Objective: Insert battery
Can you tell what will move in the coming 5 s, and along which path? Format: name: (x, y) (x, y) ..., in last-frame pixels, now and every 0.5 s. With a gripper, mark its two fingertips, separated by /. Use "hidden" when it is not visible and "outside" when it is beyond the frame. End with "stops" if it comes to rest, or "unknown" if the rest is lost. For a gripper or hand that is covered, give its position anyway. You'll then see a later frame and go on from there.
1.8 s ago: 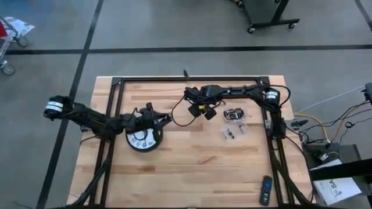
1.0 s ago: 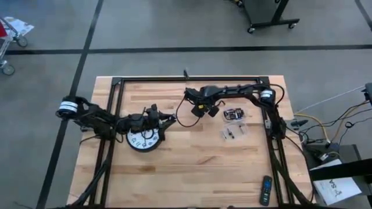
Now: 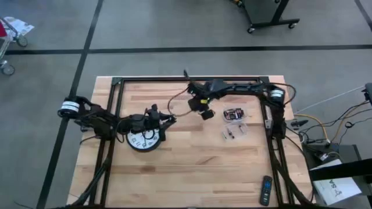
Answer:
black flashlight body: (174, 120) (186, 124) (192, 129) (192, 133) (193, 138) (193, 139) (196, 140) stops
black flashlight cap with strap: (201, 112) (202, 122) (203, 128) (203, 132) (203, 137) (198, 142) (197, 138) stops
left gripper: (176, 117)/(176, 121) (187, 121)/(188, 125) (192, 125)/(193, 130) (193, 129)/(194, 134) (194, 133)/(195, 139) (195, 136)/(195, 142) (198, 136)/(198, 143) stops
right gripper: (199, 110)/(202, 113) (200, 119)/(203, 124) (201, 126)/(203, 130) (201, 130)/(203, 134) (201, 134)/(203, 139) (196, 139)/(198, 144) (196, 136)/(197, 142) stops

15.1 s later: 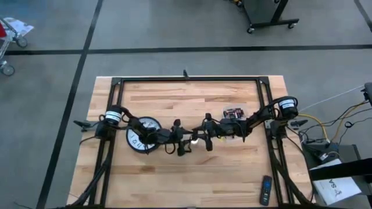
black flashlight body: (195, 136) (195, 136) (196, 131) (196, 129) (196, 128) stops
black flashlight cap with strap: (195, 131) (195, 132) (197, 125) stops
left gripper: (193, 133)/(192, 140) (195, 132)/(195, 139) (196, 126)/(198, 132) (194, 123)/(195, 131) (196, 123)/(197, 131) (197, 124)/(197, 131) (198, 124)/(198, 130) stops
right gripper: (192, 129)/(194, 136) (192, 130)/(194, 137) (194, 124)/(194, 130) (195, 122)/(194, 128) (195, 122)/(194, 128) (195, 122)/(194, 129) (195, 122)/(194, 128) (195, 121)/(195, 128) (196, 121)/(195, 128) (198, 120)/(196, 130) (198, 120)/(196, 131)

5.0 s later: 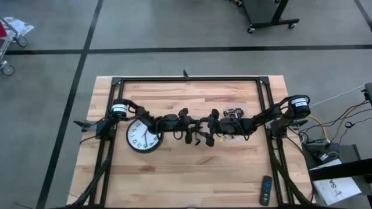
black flashlight body: (197, 126) (197, 126) (197, 126) (196, 127) (196, 127) (196, 127) (196, 127) (195, 128) (192, 130) (191, 131) (192, 134)
black flashlight cap with strap: (198, 122) (198, 122) (197, 123) (197, 123) (197, 123) (197, 123) (196, 123) (195, 124) (193, 126) stops
left gripper: (199, 123)/(199, 128) (199, 123)/(199, 128) (198, 123)/(199, 129) (198, 124)/(199, 129) (198, 124)/(199, 129) (198, 124)/(199, 129) (198, 124)/(198, 129) (197, 126)/(196, 131) (195, 129)/(194, 134) (193, 131)/(191, 136) (194, 132)/(192, 138)
right gripper: (198, 120)/(196, 131) (196, 117)/(195, 128) (196, 118)/(195, 128) (196, 119)/(196, 127) (196, 120)/(196, 126) (195, 120)/(195, 126) (194, 119)/(195, 125) (194, 122)/(195, 128) (192, 125)/(194, 131) stops

